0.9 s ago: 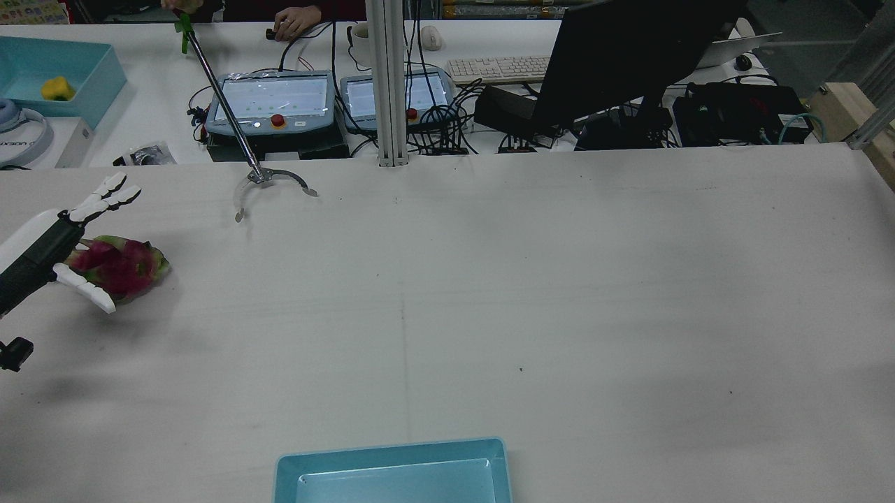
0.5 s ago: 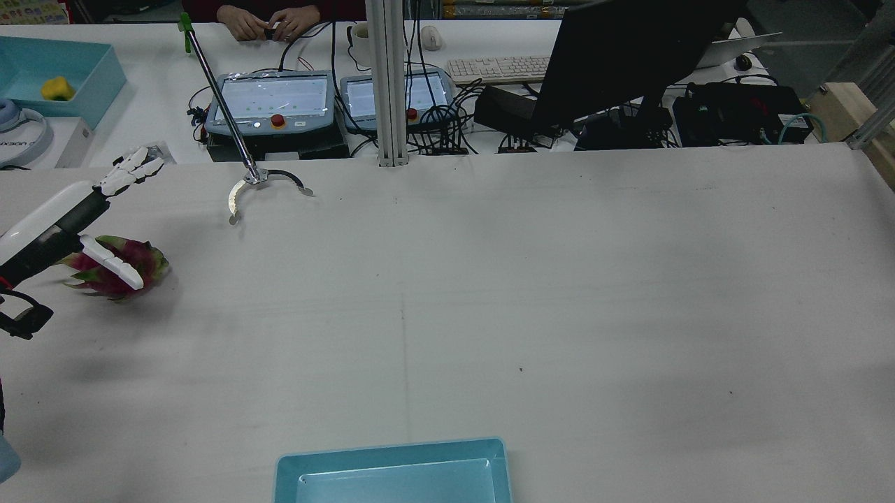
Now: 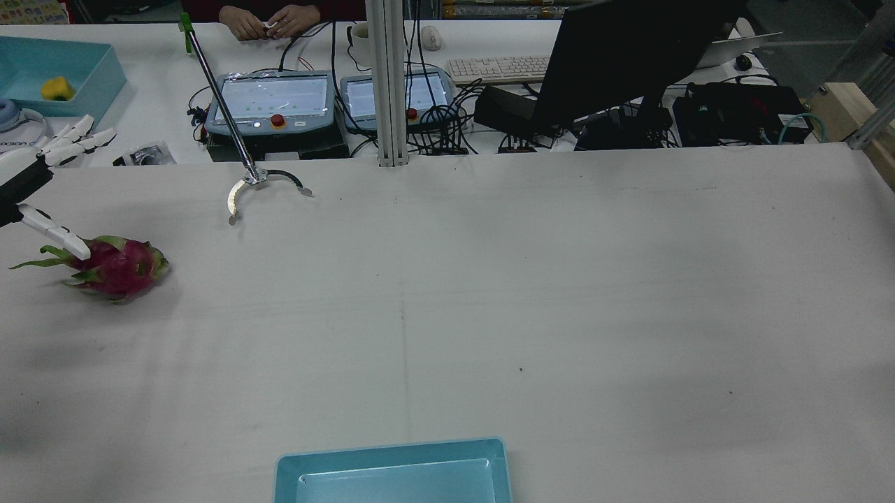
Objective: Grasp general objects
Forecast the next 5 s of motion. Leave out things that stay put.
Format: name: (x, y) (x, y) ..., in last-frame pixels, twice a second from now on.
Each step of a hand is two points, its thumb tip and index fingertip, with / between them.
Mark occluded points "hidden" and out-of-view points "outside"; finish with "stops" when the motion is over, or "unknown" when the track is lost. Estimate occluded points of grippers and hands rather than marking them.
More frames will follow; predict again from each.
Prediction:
pink dragon fruit: (115, 267) (115, 267) (115, 267) (115, 267) (115, 267) (115, 267) (114, 267) (113, 267) (111, 267) (103, 268) (82, 248)
white robot hand: (87, 256)/(115, 134) (110, 297)/(143, 181) (129, 317)/(160, 207) (141, 325)/(170, 217) (142, 321)/(172, 212) (143, 321)/(176, 212) (145, 317)/(176, 215) (145, 312)/(169, 225) (144, 308)/(162, 234) (141, 283)/(141, 241) (116, 250)/(123, 222)

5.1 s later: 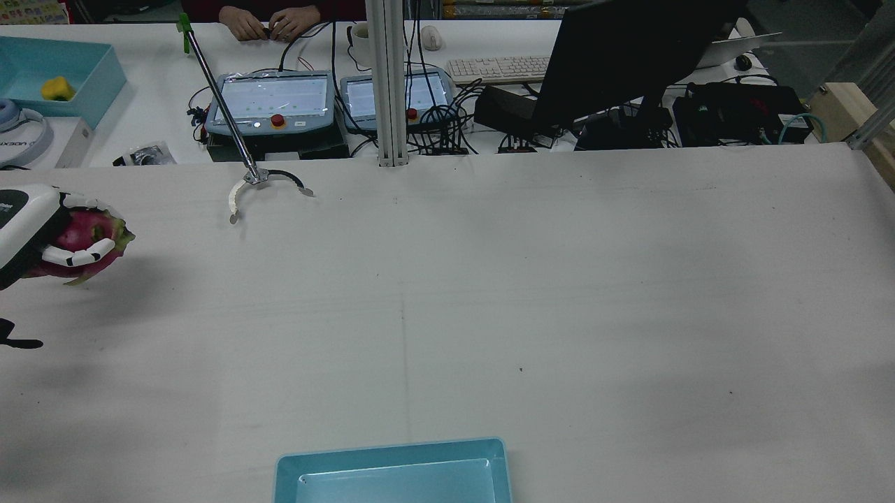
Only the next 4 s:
pink dragon fruit: (77, 243) (88, 231) (159, 261) (255, 354) (320, 431) (343, 472) (349, 487) (360, 498) (344, 502)
white robot hand: (110, 243)/(120, 217) (113, 221)/(128, 192) (153, 244)/(220, 233) (245, 339)/(318, 330) (312, 422)/(385, 414) (333, 479)/(407, 469) (333, 499)/(419, 480) (289, 502)/(440, 410) (285, 502)/(434, 380)

